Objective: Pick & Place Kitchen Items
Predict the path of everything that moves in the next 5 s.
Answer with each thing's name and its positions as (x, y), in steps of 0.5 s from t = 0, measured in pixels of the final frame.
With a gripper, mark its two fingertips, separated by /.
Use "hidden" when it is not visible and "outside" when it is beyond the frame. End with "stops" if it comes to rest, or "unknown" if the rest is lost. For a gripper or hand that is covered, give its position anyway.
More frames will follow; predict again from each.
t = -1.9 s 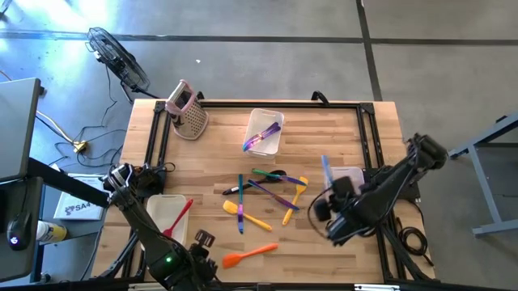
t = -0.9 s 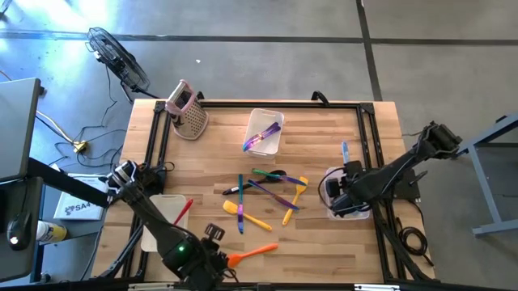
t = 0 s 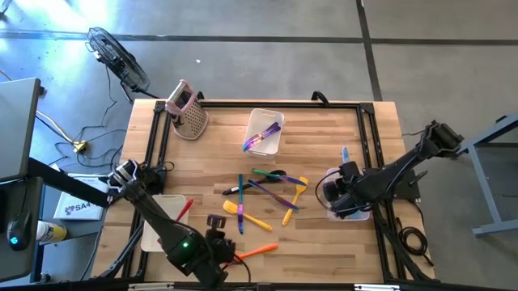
robot's left gripper: (225, 241)/(224, 248) (239, 221)/(238, 230) (252, 207)/(248, 225) (268, 187)/(261, 203) (273, 188)/(266, 202) (271, 189)/(264, 203) (271, 193)/(264, 206) (269, 196)/(266, 203) (268, 199)/(267, 201) (264, 196)/(264, 198) (261, 188)/(260, 190)
robot's right gripper: (341, 177)/(346, 176) (330, 178)/(333, 175) (315, 179)/(317, 174) (312, 199)/(313, 193) (312, 206)/(313, 200) (309, 211)/(310, 206) stops

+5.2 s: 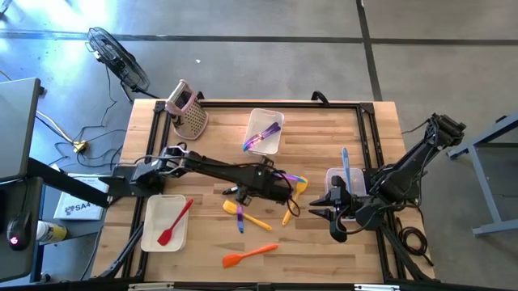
iridescent purple knife: (265, 184) (268, 164) (262, 121) (260, 129) (257, 132) (257, 135) (259, 135) (258, 136) (260, 138) stops
robot's left gripper: (255, 176)/(255, 177) (259, 140)/(259, 141) (258, 122)/(259, 124) (257, 132)/(258, 133) (253, 140)/(254, 141) (257, 138)/(258, 139) (261, 141)/(263, 142) (255, 140)/(257, 141) (259, 138)/(261, 140) (262, 144)/(264, 145) (265, 172)/(266, 175)
robot's right gripper: (309, 211)/(310, 205) (305, 215)/(306, 210) (308, 225)/(308, 220) stops

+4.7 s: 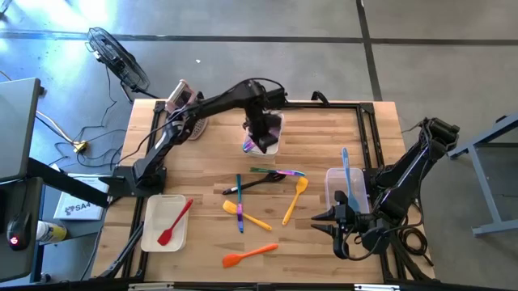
robot's left gripper: (264, 152)/(266, 154) (263, 172)/(263, 174) (265, 173)/(265, 176) (259, 163)/(260, 174) (261, 179)/(259, 188) (278, 173)/(276, 183) (296, 174)/(296, 182) (297, 173)/(295, 182) (292, 173)/(290, 181) (273, 173)/(274, 184) (245, 183)/(246, 196)
robot's right gripper: (312, 225)/(312, 219) (312, 224)/(312, 219) (312, 223)/(313, 218) (312, 224)/(313, 218) (313, 226)/(313, 221) (314, 233)/(314, 227) (324, 260)/(322, 254) (331, 264)/(328, 258) (331, 260)/(329, 254) (303, 208)/(304, 203) (293, 185)/(294, 180)

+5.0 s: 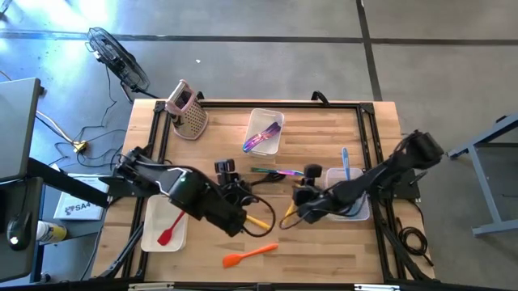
iridescent green knife: (278, 172) (278, 172) (278, 172) (278, 172) (278, 172) (278, 171) (278, 170) (280, 173) (284, 178) (288, 184) (289, 174)
robot's left gripper: (245, 183)/(246, 196) (242, 185)/(243, 198) (240, 190)/(240, 203) stops
robot's right gripper: (293, 185)/(294, 180) (293, 181)/(294, 177) (295, 183)/(296, 178) (298, 178)/(298, 174) (296, 174)/(296, 170) (295, 171)/(296, 168) (296, 170)/(296, 170) (297, 168)/(297, 168) (294, 174)/(294, 173) (294, 180)/(294, 180) (297, 188)/(297, 188)

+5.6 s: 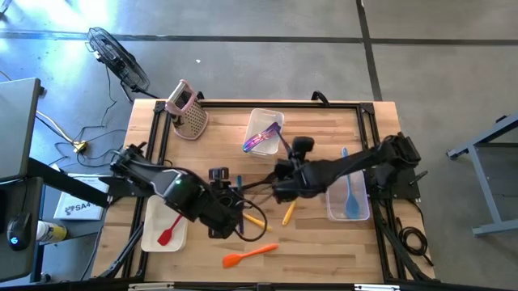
iridescent green knife: (287, 150) (279, 140) (276, 136) (274, 134) stops
robot's left gripper: (235, 195)/(235, 208) (222, 202)/(222, 216) (215, 213)/(215, 227) (214, 214)/(216, 228) (212, 217)/(214, 231) (210, 223)/(212, 237) (209, 222)/(210, 236) (208, 226)/(211, 239) (207, 227)/(209, 240) (211, 232)/(213, 244) (213, 237)/(215, 249)
robot's right gripper: (290, 150)/(290, 150) (283, 141)/(283, 140) (285, 135)/(285, 135) (282, 133)/(282, 133) (275, 135)/(276, 134) (270, 142)/(273, 135) (254, 157)/(255, 149) (298, 209)/(294, 201) (323, 202)/(319, 195) (309, 195)/(303, 189) (306, 189)/(300, 184)

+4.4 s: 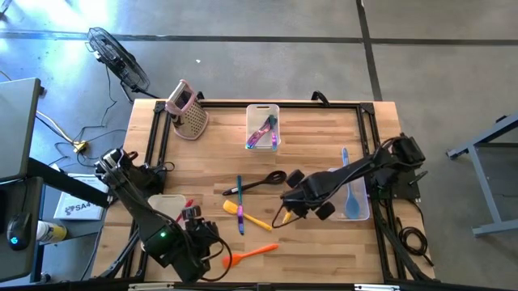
robot's left gripper: (210, 231)/(212, 243) (213, 236)/(215, 249) (214, 239)/(216, 251) stops
robot's right gripper: (310, 197)/(304, 191) (307, 189)/(301, 184) (305, 189)/(300, 183) (308, 193)/(303, 187) (306, 193)/(301, 187) (305, 192)/(302, 188) (304, 190)/(302, 187) (303, 190)/(302, 186) (303, 189)/(303, 189) (301, 189)/(301, 189) (300, 192)/(297, 183)

